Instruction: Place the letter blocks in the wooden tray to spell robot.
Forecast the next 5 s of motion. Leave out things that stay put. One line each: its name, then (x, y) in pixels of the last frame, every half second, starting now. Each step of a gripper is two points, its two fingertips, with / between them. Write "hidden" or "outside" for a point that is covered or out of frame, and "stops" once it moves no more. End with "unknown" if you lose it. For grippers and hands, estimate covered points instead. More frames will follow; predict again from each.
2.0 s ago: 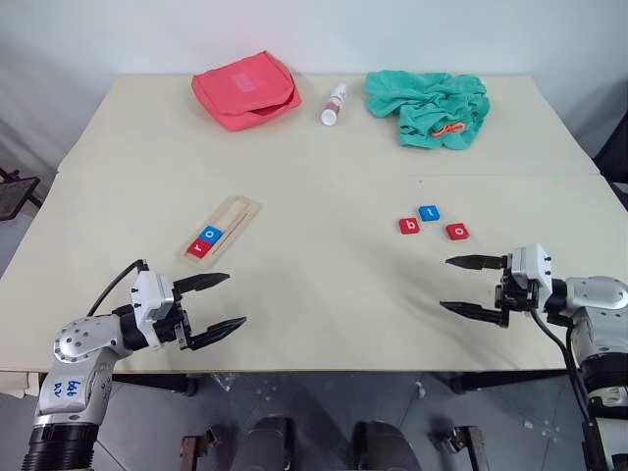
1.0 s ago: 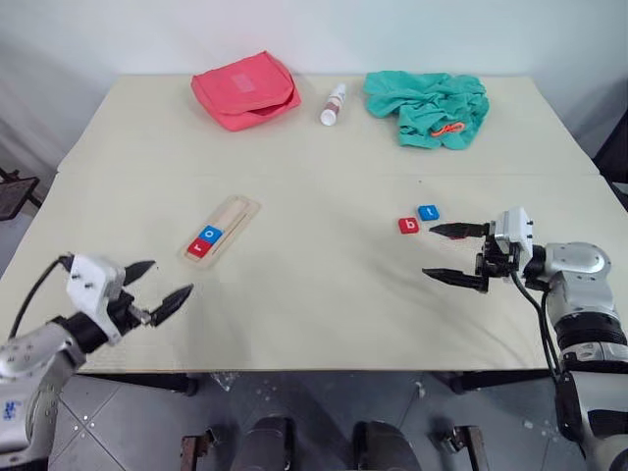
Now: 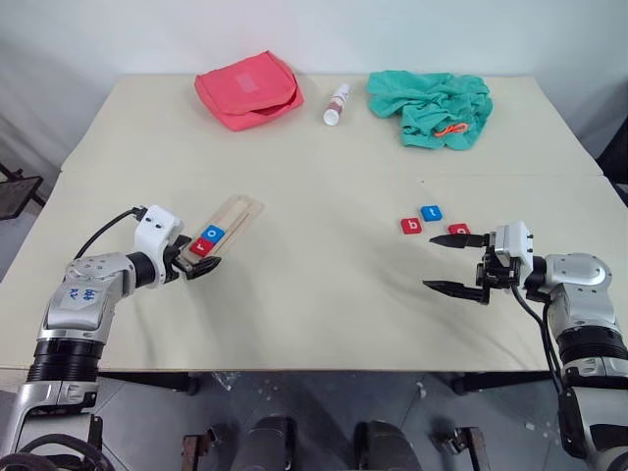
wooden tray: (223, 231) (225, 231) (227, 231) (257, 236) (297, 257) (334, 277) (363, 293) stops
red letter r block: (201, 247) (204, 247) (206, 246) (231, 251) (265, 265) (298, 278) (323, 287) stops
blue letter o block: (213, 234) (215, 233) (218, 233) (246, 239) (284, 258) (319, 275) (346, 288) stops
left gripper: (192, 238)/(221, 258) (196, 237)/(225, 257) (199, 236)/(229, 256) (227, 239)/(248, 264) (267, 251)/(281, 282) (304, 263)/(311, 299) (332, 273)/(334, 314) (289, 243)/(297, 288) (276, 252)/(282, 297) stops
right gripper: (429, 240)/(422, 282) (429, 240)/(422, 282) (429, 240)/(422, 282) (430, 239)/(423, 281) (448, 246)/(438, 288) (467, 255)/(454, 296) (482, 259)/(466, 301) (499, 245)/(468, 273) (474, 248)/(437, 265) stops

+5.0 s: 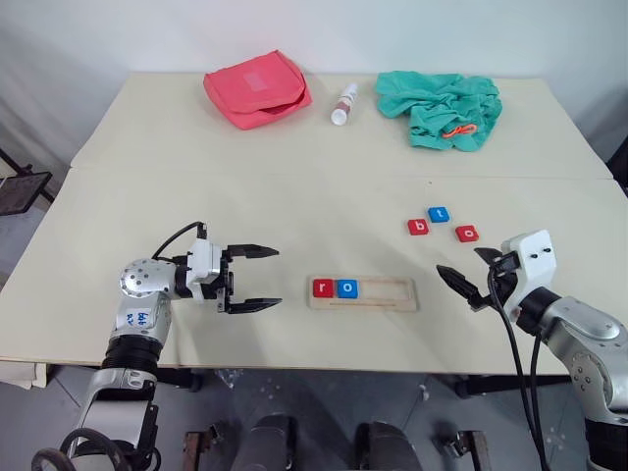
red letter b block: (418, 227) (413, 225) (412, 227) (420, 233) (435, 254) (437, 264) (440, 274) (441, 281) (441, 281) (437, 280) (402, 269)
red letter o block: (467, 234) hidden hidden hidden (458, 230) (458, 230) (457, 230) (455, 229) (455, 229) (453, 230) hidden
blue letter t block: (439, 214) (433, 213) stops
left gripper: (280, 253)/(283, 300) (285, 248)/(288, 295) (281, 250)/(286, 298) (270, 255)/(274, 305) (258, 261)/(262, 310) (259, 265)/(262, 315) (259, 269)/(263, 319) (260, 276)/(263, 328) (255, 289)/(261, 343) (255, 286)/(263, 339) (257, 277)/(263, 329)
right gripper: (474, 249)/(437, 265) (435, 233)/(401, 243) (423, 228)/(394, 235) (431, 234)/(406, 240) (446, 255)/(424, 258) (449, 256)/(426, 271) (451, 257)/(427, 284) (447, 259)/(433, 299) (438, 259)/(446, 302) (435, 269)/(439, 290) (402, 258)/(402, 280)

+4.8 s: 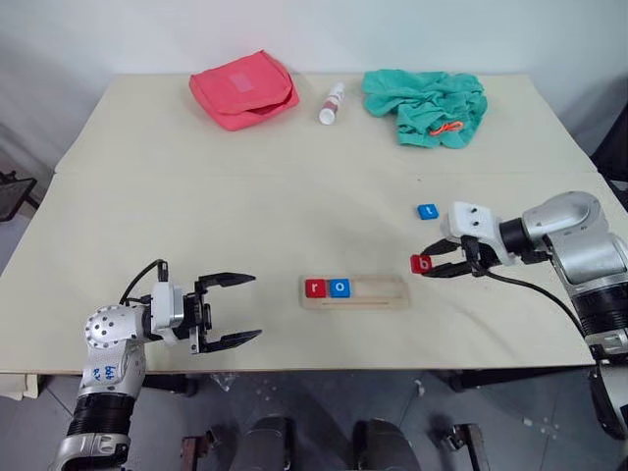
red letter b block: (421, 264) (374, 277) (362, 287) (361, 288) (358, 288) (355, 288) stops
left gripper: (256, 278)/(262, 331) (258, 275)/(264, 327) (258, 275)/(264, 327) (258, 275)/(265, 326) (259, 274)/(266, 326) (260, 273)/(266, 326) (261, 270)/(268, 322) (263, 265)/(269, 315) stops
right gripper: (421, 253)/(422, 275) (374, 266)/(373, 288) (362, 267)/(360, 301) (374, 273)/(372, 304) (372, 278)/(370, 299) (365, 282)/(365, 292) (390, 269)/(383, 279) (461, 249)/(435, 267) (502, 251)/(463, 265) (500, 242)/(461, 255) (489, 230)/(451, 242)

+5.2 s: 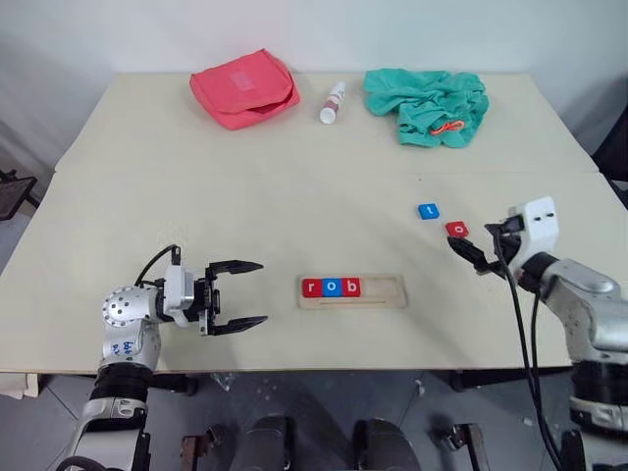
red letter o block: (456, 230) (456, 229) (455, 239) (449, 272) (447, 284) (445, 285) (447, 285) (438, 285) (410, 286) (382, 287) (369, 291)
left gripper: (264, 267)/(268, 317) (263, 271)/(268, 322) (263, 270)/(268, 321) (262, 265)/(267, 315) (262, 266)/(267, 317) (265, 276)/(271, 327) (261, 282)/(270, 333) (259, 279)/(270, 331) (260, 277)/(269, 329) stops
right gripper: (485, 226)/(447, 236) (468, 222)/(434, 233) (464, 235)/(443, 237) (458, 267)/(435, 270) (460, 273)/(423, 281) (455, 262)/(435, 297) (439, 265)/(444, 303) (433, 275)/(438, 297) (406, 276)/(408, 297) (380, 277)/(379, 298) (367, 271)/(365, 303)

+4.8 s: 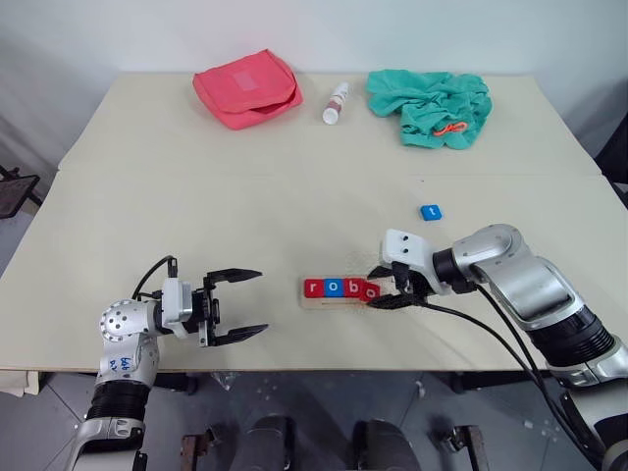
left gripper: (262, 274)/(269, 326) (264, 271)/(271, 322) (266, 269)/(272, 320) (265, 270)/(272, 321) (265, 271)/(272, 321) (266, 269)/(273, 320) (267, 268)/(274, 319) (268, 267)/(275, 318) stops
right gripper: (367, 277)/(366, 304) (368, 262)/(364, 302) (365, 290)/(363, 301) (364, 303)/(363, 306) (368, 300)/(367, 303) (366, 284)/(365, 288) (362, 276)/(361, 280) (378, 283)/(377, 287) (384, 284)/(384, 288) (379, 281)/(379, 285) (403, 253)/(403, 257)

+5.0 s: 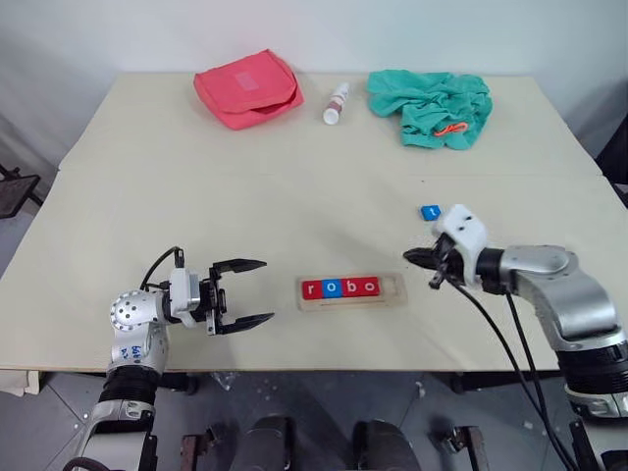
blue letter t block: (431, 212) (429, 212) (428, 211) (425, 211) (420, 209) (430, 221) (453, 260) (446, 279) (442, 283) stops
left gripper: (267, 263)/(275, 313) (268, 258)/(274, 308) (262, 266)/(268, 317) (257, 273)/(265, 325) (255, 275)/(264, 327) (255, 271)/(261, 322) (248, 267)/(255, 317) (235, 266)/(244, 316) (230, 264)/(238, 314) (230, 272)/(236, 324) (231, 277)/(235, 331)
right gripper: (403, 253)/(403, 257) (479, 238)/(441, 255) (456, 214)/(422, 229) (438, 200)/(408, 213) (431, 202)/(406, 212) (440, 217)/(418, 223) (464, 256)/(440, 261) (462, 271)/(429, 276) (464, 264)/(432, 286) (449, 259)/(434, 296) (436, 269)/(433, 296)

